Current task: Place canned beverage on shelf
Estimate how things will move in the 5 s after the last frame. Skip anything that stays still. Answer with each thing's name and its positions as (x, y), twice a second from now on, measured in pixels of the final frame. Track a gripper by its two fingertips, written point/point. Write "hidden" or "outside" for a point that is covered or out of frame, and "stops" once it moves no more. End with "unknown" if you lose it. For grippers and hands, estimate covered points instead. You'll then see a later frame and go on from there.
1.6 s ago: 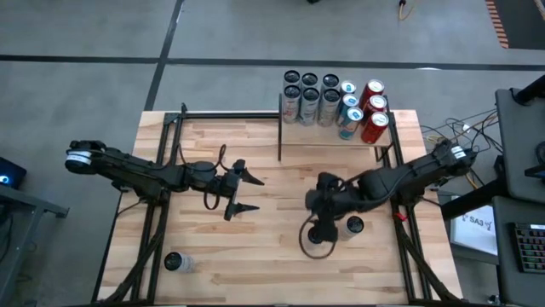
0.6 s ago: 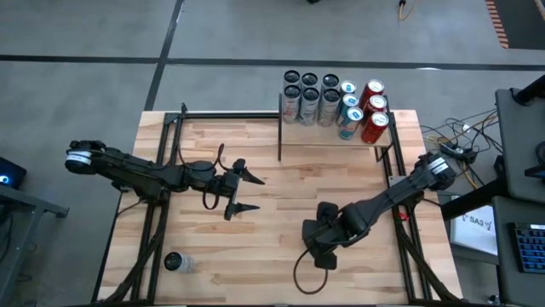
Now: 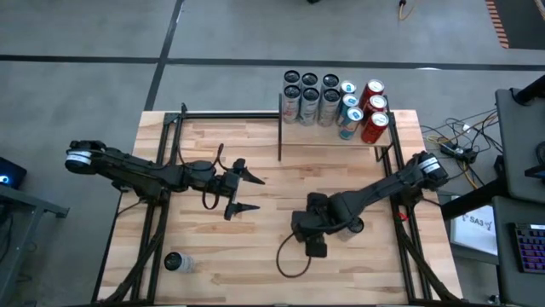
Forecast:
silver slim can with black top: hidden hidden (267, 200) (264, 199) (267, 196) (267, 189) (261, 178) (261, 166) (261, 164) (281, 154) (307, 142)
robot's left gripper: (265, 185)/(260, 207) (265, 192)/(258, 214) (272, 195)/(266, 216) (272, 193)/(268, 211) (272, 188)/(271, 201) (273, 186)/(272, 202) (267, 169)/(269, 185) (265, 159)/(270, 173) (263, 155)/(270, 170) (263, 153)/(272, 175) (253, 142)/(264, 165)
robot's right gripper: (307, 237)/(308, 222) (284, 210)/(282, 196) (276, 207)/(273, 192) (270, 205)/(268, 190) (270, 204)/(269, 182) (298, 186)/(304, 163) (284, 191)/(293, 169) (255, 175)/(268, 156) (253, 163)/(265, 151) (265, 152)/(278, 140) (304, 131)/(316, 121)

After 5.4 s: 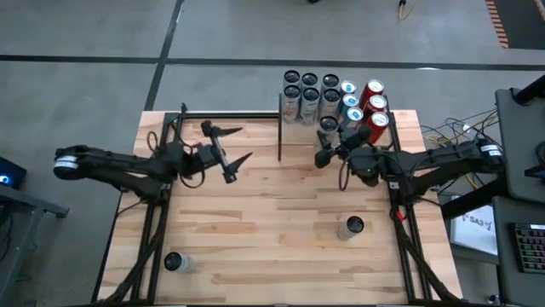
silver slim can with black top: (327, 132) (324, 135) (327, 126) (330, 123) stops
robot's left gripper: (243, 129)/(253, 152) (239, 140)/(242, 164) (237, 133)/(243, 156) stops
robot's right gripper: (318, 130)/(331, 123) (315, 133)/(327, 126) (319, 121)/(332, 116) (324, 117)/(337, 113) (322, 116)/(336, 113) (322, 116)/(339, 112) (320, 108)/(339, 103) (318, 102)/(335, 94) (320, 129)/(323, 127) (329, 121)/(330, 121) (309, 104)/(310, 104)

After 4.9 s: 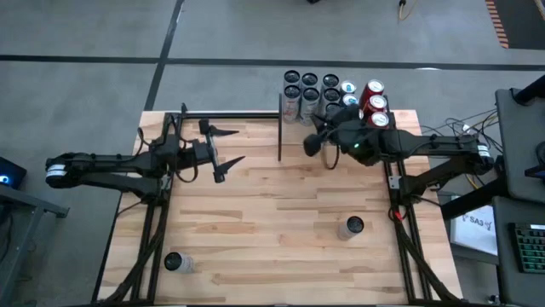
robot's left gripper: (239, 132)/(245, 155) (239, 132)/(244, 153) (241, 133)/(245, 154) (255, 173)/(253, 196) (214, 198)/(213, 219) (187, 220)/(187, 241) (178, 225)/(178, 249) (172, 238)/(175, 263) (173, 245)/(174, 273) (172, 240)/(174, 268) (173, 244)/(174, 272)
robot's right gripper: (313, 116)/(313, 116) (316, 85)/(316, 84) (317, 68)/(317, 67) (301, 168)/(301, 168) (315, 201)/(315, 201) (313, 203)/(313, 202) (307, 207)/(307, 206) (305, 206)/(305, 206) (303, 206)/(303, 206) (302, 215)/(302, 215) (302, 217)/(302, 217)

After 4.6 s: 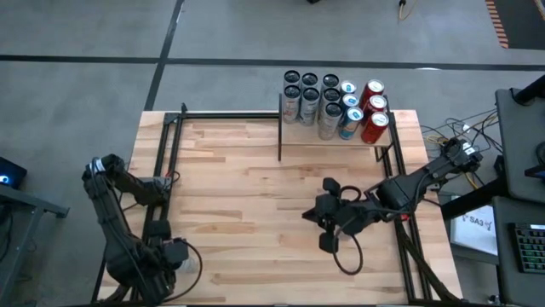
white and blue slim can with black top: (180, 263) hidden hidden hidden hidden hidden (237, 215) (245, 210) (251, 208) (254, 201) (268, 174)
robot's left gripper: (171, 240)/(173, 268) (174, 244)/(175, 273) (178, 246)/(180, 274) (181, 249)/(182, 267) (212, 235)/(209, 251) (232, 206)/(226, 221) (235, 206)/(228, 221) (242, 202)/(237, 217) (250, 197)/(245, 213) (256, 194)/(249, 213) (254, 169)/(247, 194)
robot's right gripper: (302, 216)/(302, 216) (302, 217)/(302, 217) (302, 217)/(302, 217) (302, 216)/(302, 216) (299, 215)/(299, 215) (280, 218)/(280, 218) (266, 212)/(268, 207) (255, 226)/(261, 202) (248, 215)/(255, 190) (248, 204)/(253, 189) (272, 182)/(278, 168)

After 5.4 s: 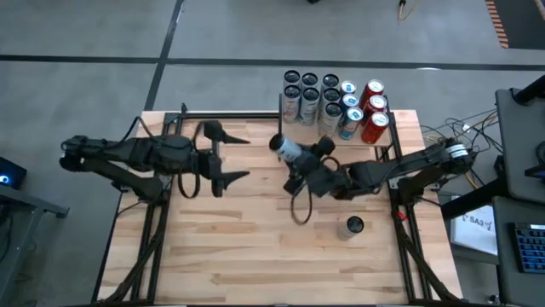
white and blue slim can with black top: (286, 148) (295, 130) (290, 125) (293, 123) (296, 120) (297, 121) (299, 120) (300, 120) (294, 123) (289, 128) (288, 134)
robot's left gripper: (250, 144)/(249, 171) (240, 133)/(246, 159) (240, 132)/(244, 158) (245, 138)/(245, 164) (246, 141)/(246, 166) (246, 141)/(246, 166) (246, 141)/(246, 167) (246, 142)/(246, 167) (250, 143)/(250, 168) (254, 134)/(255, 160) (270, 136)/(270, 160)
robot's right gripper: (285, 158)/(294, 146) (285, 135)/(297, 128) (281, 126)/(294, 122) (286, 124)/(298, 121) (289, 121)/(302, 119) (289, 123)/(302, 121) (291, 122)/(304, 120) (291, 122)/(304, 120) (287, 125)/(300, 122) (278, 136)/(291, 130) (277, 142)/(291, 136)

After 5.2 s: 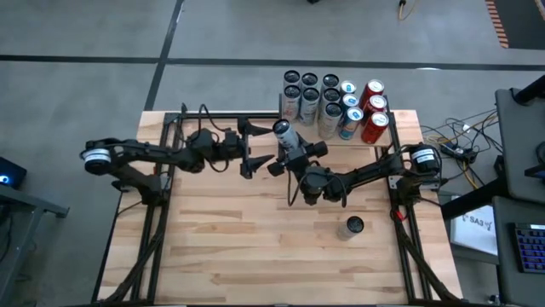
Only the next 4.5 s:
white and blue slim can with black top: (287, 136) (281, 140) (279, 142) (284, 137) (289, 133) (294, 129) (300, 126) (306, 122) stops
robot's left gripper: (273, 131)/(275, 154) (271, 125)/(276, 146) (277, 127)/(280, 148) (278, 130)/(280, 145) (285, 128)/(287, 143) (297, 110)/(301, 126) (307, 108)/(312, 122) (306, 106)/(312, 121) (305, 106)/(312, 122) (299, 105)/(306, 123)
robot's right gripper: (280, 142)/(293, 135) (276, 144)/(289, 137) (275, 144)/(288, 136) (275, 144)/(288, 136) (280, 147)/(299, 137) (298, 154)/(318, 144) (301, 161)/(322, 150) stops

